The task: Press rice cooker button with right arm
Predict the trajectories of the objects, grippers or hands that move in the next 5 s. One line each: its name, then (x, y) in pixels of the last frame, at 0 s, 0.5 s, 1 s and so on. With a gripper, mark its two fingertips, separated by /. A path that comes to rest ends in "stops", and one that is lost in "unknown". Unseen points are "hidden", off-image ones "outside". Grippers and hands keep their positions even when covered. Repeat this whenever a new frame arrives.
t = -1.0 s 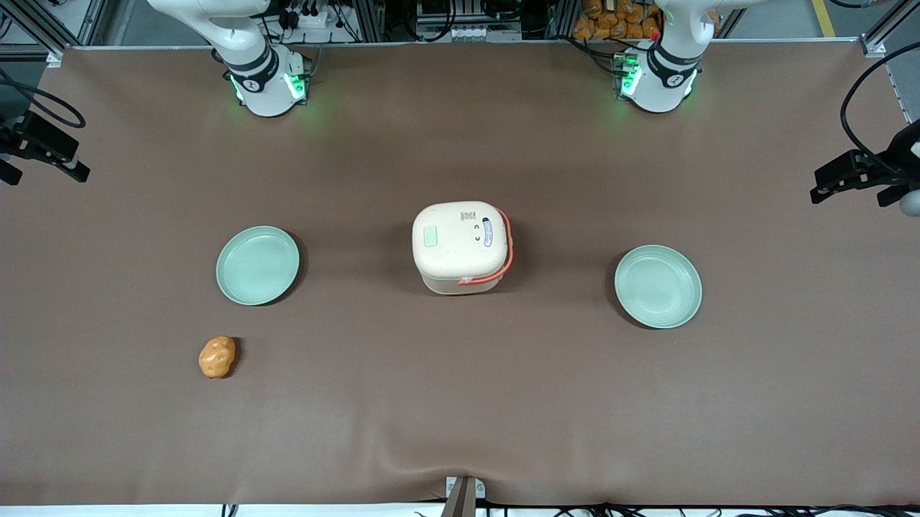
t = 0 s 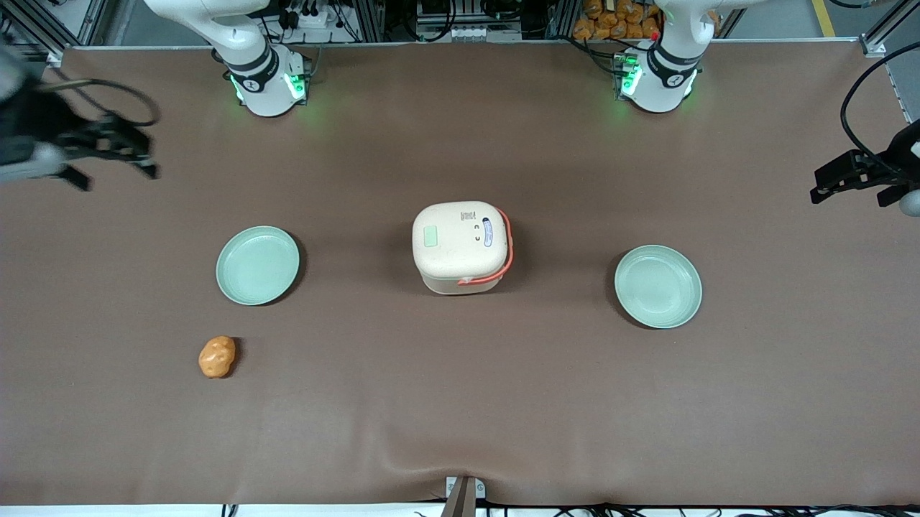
white rice cooker lid: (460, 238) (460, 238) (460, 238) (460, 238) (460, 238) (460, 238) (460, 237) (461, 233) (475, 227) (490, 220) (500, 215)
left gripper: (154, 178)/(157, 171) (306, 194)/(309, 187) (417, 220)/(418, 215) (430, 230)/(431, 224) (431, 233)/(432, 228) (431, 236)/(432, 232) (432, 237)/(433, 232) (434, 232)/(435, 226) (334, 220)/(336, 214) (226, 209)/(230, 201) (147, 198)/(152, 189)

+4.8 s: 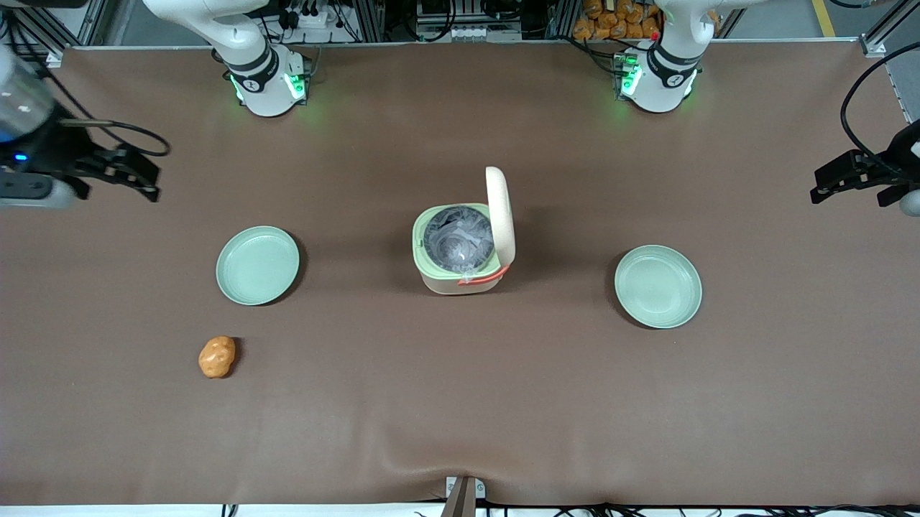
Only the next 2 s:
left gripper: (154, 201)/(158, 192) (134, 191)/(138, 182) (121, 184)/(125, 175) (113, 179)/(117, 171) (105, 175)/(109, 166)

